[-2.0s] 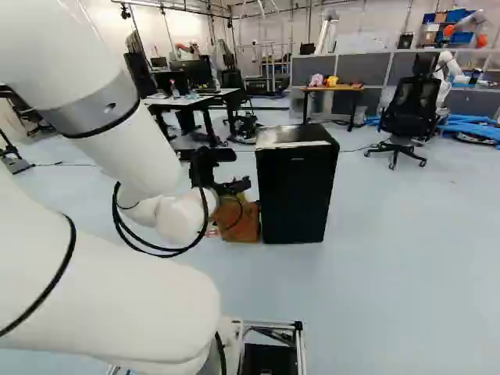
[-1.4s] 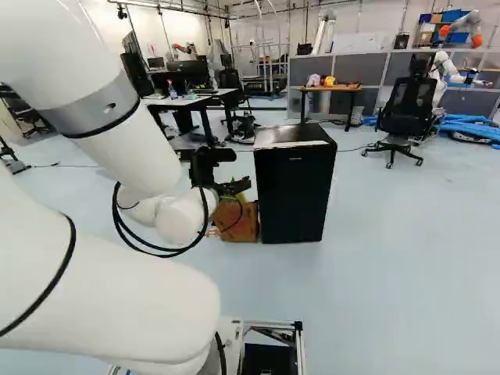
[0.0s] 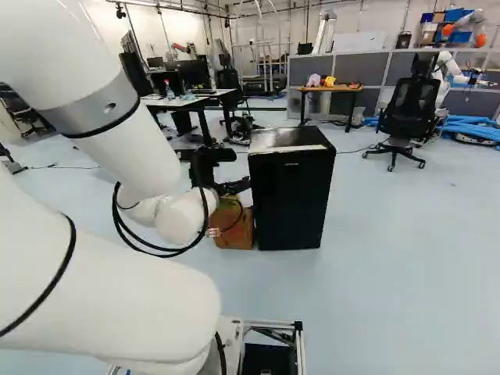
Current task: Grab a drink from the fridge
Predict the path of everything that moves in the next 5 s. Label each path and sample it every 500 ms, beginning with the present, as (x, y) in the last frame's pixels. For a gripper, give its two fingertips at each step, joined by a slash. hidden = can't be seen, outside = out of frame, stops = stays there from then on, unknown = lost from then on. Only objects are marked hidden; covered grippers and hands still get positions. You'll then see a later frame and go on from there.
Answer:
black mini fridge door: (291, 201) (287, 203) (289, 207) (289, 211) (285, 214) (284, 215) stops
black gripper with orange fingertips: (212, 180)/(249, 180) (212, 180)/(249, 180) (212, 180)/(249, 180) (212, 180)/(249, 180) (212, 180)/(249, 180) (212, 180)/(249, 180) (212, 179)/(248, 180) (211, 179)/(248, 180) (208, 175)/(245, 178) stops

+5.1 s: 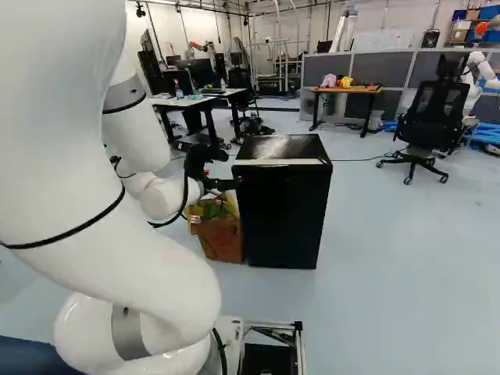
black gripper with orange fingertips: (208, 172)/(241, 179) (211, 175)/(241, 184) (216, 176)/(245, 184) (220, 174)/(245, 184) (222, 176)/(246, 183) (224, 174)/(248, 182) (227, 172)/(249, 181) (230, 170)/(251, 180) (231, 169)/(252, 179) stops

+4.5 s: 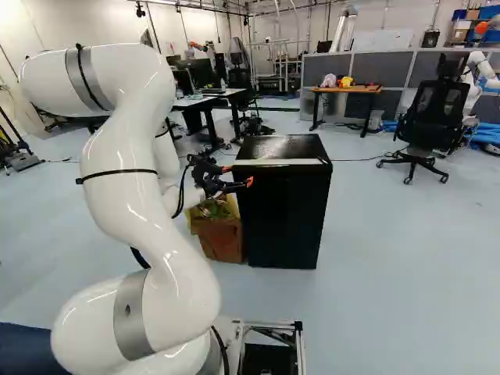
black mini fridge door: (282, 216) (282, 216) (282, 216) (282, 217) (282, 219) (282, 222) (282, 224) (283, 227) (284, 230) (285, 232) (286, 234)
black gripper with orange fingertips: (233, 168)/(253, 178) (233, 167)/(254, 178) (233, 167)/(254, 177) (234, 167)/(255, 178) (235, 169)/(256, 180) (237, 173)/(257, 184) (238, 177)/(260, 190) (241, 182)/(262, 196) (244, 188)/(265, 202) (246, 193)/(267, 208) (245, 198)/(267, 213)

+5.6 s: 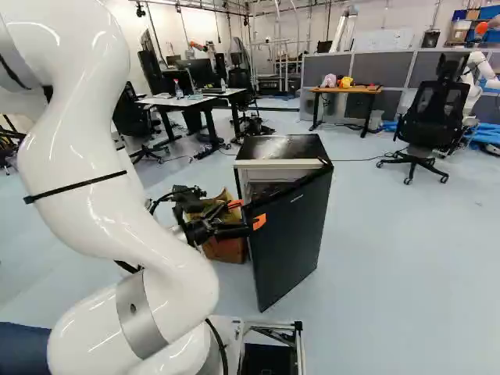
black mini fridge door: (288, 236) (288, 236) (290, 237) (294, 240) (298, 242) (303, 244) (309, 246) (314, 248) (321, 250) (330, 252) (339, 253)
black gripper with orange fingertips: (244, 202)/(266, 216) (248, 202)/(268, 220) (252, 205)/(271, 227) (264, 211)/(276, 240) (275, 218)/(280, 254) (286, 223)/(283, 262) (298, 222)/(290, 261) (312, 221)/(298, 260) (325, 224)/(304, 261) (340, 226)/(311, 261) (353, 225)/(322, 258)

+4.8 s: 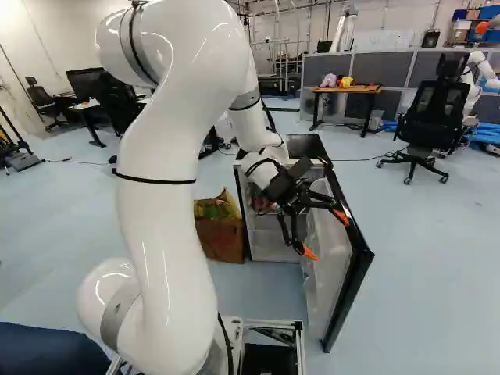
black mini fridge door: (335, 253) (345, 254) (356, 252) (367, 251) (371, 250) stops
black gripper with orange fingertips: (348, 226)/(318, 259) (361, 225)/(328, 255) (376, 218)/(346, 249) (391, 211)/(363, 243) (390, 203)/(371, 238) (386, 196)/(377, 233) (371, 187)/(375, 224) (355, 182)/(371, 216) (333, 180)/(358, 209) (313, 180)/(342, 204) (294, 180)/(328, 196)

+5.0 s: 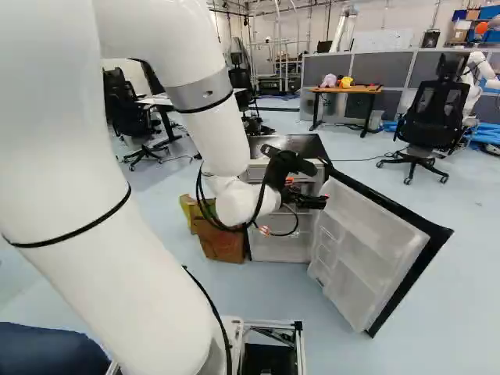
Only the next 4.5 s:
black gripper with orange fingertips: (294, 180)/(328, 196) (279, 182)/(314, 188) (270, 186)/(307, 188) (270, 190)/(306, 194) (270, 195)/(306, 201) (269, 199)/(304, 205) (269, 202)/(302, 207) (267, 204)/(298, 209) (268, 206)/(298, 211) (270, 207)/(297, 211)

